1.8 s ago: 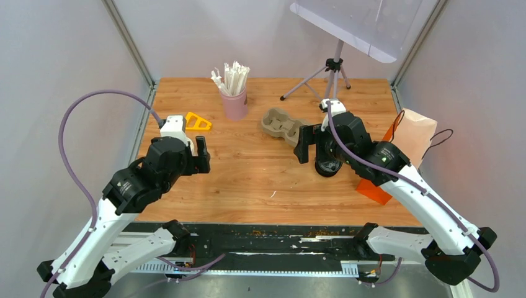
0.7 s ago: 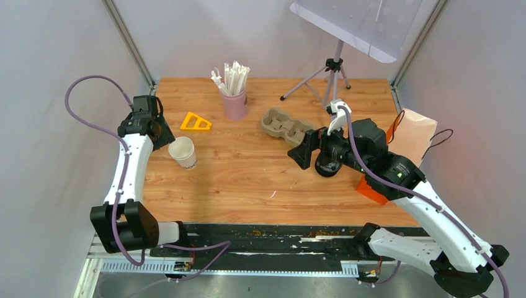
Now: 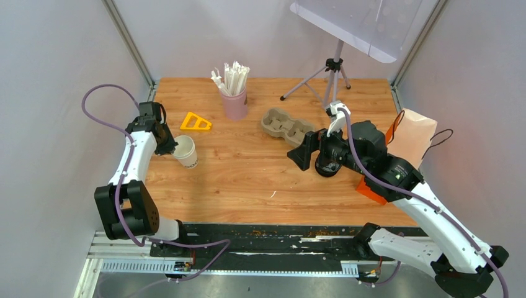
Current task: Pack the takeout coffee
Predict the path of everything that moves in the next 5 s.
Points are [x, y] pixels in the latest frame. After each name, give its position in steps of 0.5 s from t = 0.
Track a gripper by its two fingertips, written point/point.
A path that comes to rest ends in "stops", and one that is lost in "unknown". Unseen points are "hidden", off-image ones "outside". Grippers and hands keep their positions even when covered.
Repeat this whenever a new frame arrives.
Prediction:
white paper cup: [186, 153] [199, 157] [214, 171] [221, 176] [222, 176] [232, 170] [243, 168] [244, 169] [245, 170] stops
green paper cup: [184, 151] [197, 155] [213, 169] [220, 174] [221, 174] [231, 167] [240, 166] [241, 167] [242, 168] stops
robot's left gripper: [171, 152]/[171, 152] [184, 156]/[184, 156] [203, 173]/[203, 173] [205, 172]/[209, 171] [210, 171]/[210, 171] [218, 165]/[218, 165] [226, 164]/[226, 164] [227, 167]/[227, 167] [229, 167]/[229, 167] [230, 168]/[230, 168] [231, 172]/[231, 172]
robot's right gripper: [288, 153]/[310, 143] [286, 157]/[307, 148] [284, 161]/[305, 153] [283, 163]/[304, 156] [283, 164]/[303, 157] [273, 162]/[289, 159] [256, 167]/[270, 167] [253, 165]/[265, 166] [252, 166]/[262, 167] [252, 167]/[262, 168] [257, 176]/[268, 177]

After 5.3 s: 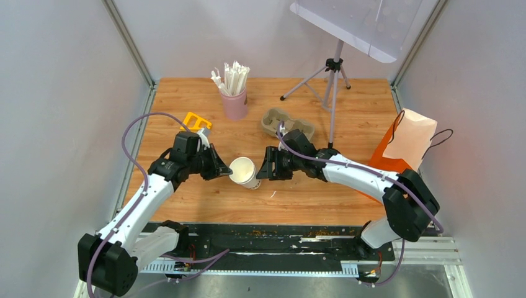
white paper cup: [246, 174] [247, 175] [247, 175] [246, 175] [245, 174] [246, 172] [249, 166] [251, 158] [251, 162] [251, 170] [254, 175]
green paper cup: [243, 172] [244, 172] [244, 172] [245, 173] [244, 171] [245, 169] [248, 164] [250, 157] [249, 162] [249, 170] [252, 176]
robot's left gripper: [231, 172]/[231, 172] [233, 172]/[233, 172] [233, 173]/[233, 173] [234, 174]/[234, 174] [235, 173]/[235, 173] [236, 172]/[236, 172] [238, 171]/[238, 171] [241, 164]/[241, 164] [239, 168]/[239, 168] [238, 169]/[238, 169] [240, 172]/[240, 172]
robot's right gripper: [257, 177]/[268, 178] [255, 173]/[266, 174] [254, 175]/[265, 176] [256, 176]/[267, 177] [257, 175]/[267, 177] [256, 171]/[266, 174] [259, 169]/[269, 173] [260, 173]/[270, 176] [261, 167]/[275, 166] [266, 165]/[277, 163] [265, 163]/[275, 159]

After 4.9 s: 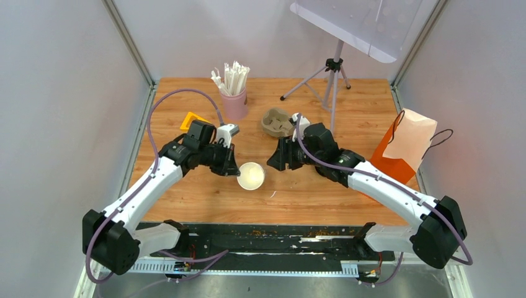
white paper cup: [252, 175] [255, 171] [255, 170] [254, 177] [252, 183] [250, 186] [250, 183] [243, 180] stops
robot's left gripper: [239, 173]/[239, 173] [242, 168]/[242, 168] [242, 169]/[242, 169] [243, 174]/[243, 174] [243, 177]/[243, 177] [243, 177]/[243, 177] [244, 172]/[244, 172] [232, 172]/[234, 172] [235, 165]/[244, 168] [252, 173]/[260, 178] [256, 176]/[258, 178]
robot's right gripper: [267, 163]/[278, 160] [259, 167]/[268, 162] [260, 169]/[270, 163] [260, 165]/[270, 159] [258, 171]/[267, 166] [261, 175]/[271, 170] [269, 167]/[283, 158] [271, 167]/[284, 158] [272, 167]/[284, 162] [276, 166]/[290, 163] [276, 166]/[290, 163]

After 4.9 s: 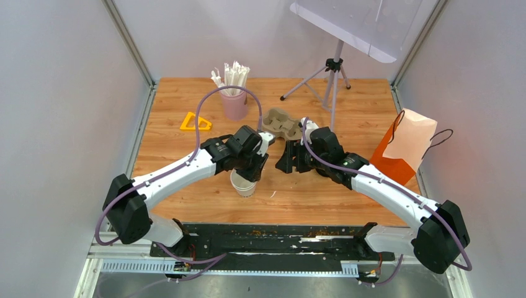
white paper cup: [244, 181] [246, 178] [257, 176] [257, 173] [257, 173] [258, 175] [256, 179] [254, 170] [258, 174] stops
green paper cup: [243, 179] [245, 175] [254, 172] [255, 170] [255, 170] [255, 171] [253, 175] [251, 167] [254, 170] stops
robot's left gripper: [255, 176]/[260, 179] [257, 175]/[257, 175] [258, 170]/[258, 170] [260, 169]/[260, 169] [259, 169]/[259, 169] [259, 170]/[259, 170] [255, 170]/[255, 170] [255, 164]/[255, 164] [256, 167]/[256, 167] stops
robot's right gripper: [276, 166]/[290, 163] [273, 165]/[286, 164] [265, 167]/[276, 169] [261, 168]/[272, 171] [262, 166]/[272, 170] [260, 167]/[270, 171] [259, 168]/[269, 172] [265, 179]/[276, 182] [263, 164]/[273, 167] [258, 161]/[268, 165] [257, 163]/[266, 167]

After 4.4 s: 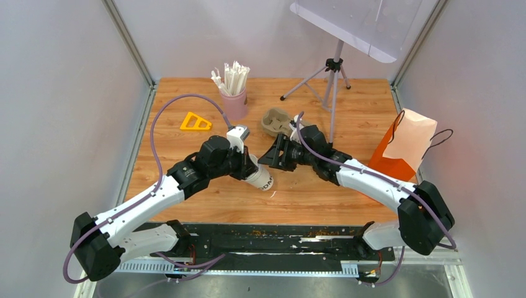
green paper cup: [256, 171] [254, 171] [252, 171] [249, 169] [236, 157] [201, 169] [184, 183] [186, 183] [195, 179] stops
robot's left gripper: [257, 168]/[257, 168] [256, 168]/[256, 168] [255, 169]/[255, 169] [254, 167]/[254, 167] [246, 152]/[246, 152] [206, 157]/[206, 157] [195, 171]/[195, 171] [197, 171]/[197, 171] [197, 166]/[200, 166] [194, 152]/[217, 153] [195, 166]/[217, 168]
robot's right gripper: [258, 161]/[268, 164] [257, 163]/[266, 167] [257, 165]/[266, 168] [260, 170]/[270, 173] [261, 169]/[272, 171] [265, 164]/[277, 165] [273, 164]/[286, 163] [280, 162]/[294, 160] [286, 160]/[301, 159] [308, 158]/[321, 158] [316, 157]/[325, 157]

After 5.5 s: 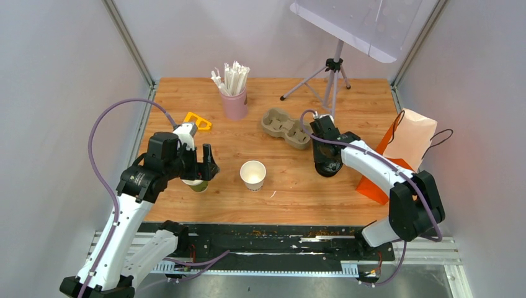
black cup lid: [329, 164] [329, 164] [329, 162] [309, 157] [278, 158] [263, 160] [256, 159] [255, 157] stops
robot's left gripper: [196, 167]/[218, 169] [196, 167]/[219, 169] [200, 167]/[222, 169] [210, 154]/[229, 160] [236, 151]/[248, 171] [246, 148]/[256, 175] [242, 148]/[254, 172] [242, 147]/[255, 170] [245, 146]/[257, 169] stops
robot's right gripper: [317, 158]/[322, 158] [320, 158]/[321, 158] [322, 156]/[322, 156] [307, 153]/[308, 153] [277, 153]/[277, 153] [256, 158]/[256, 157] [252, 154]/[252, 154] [251, 149]/[251, 149] stops

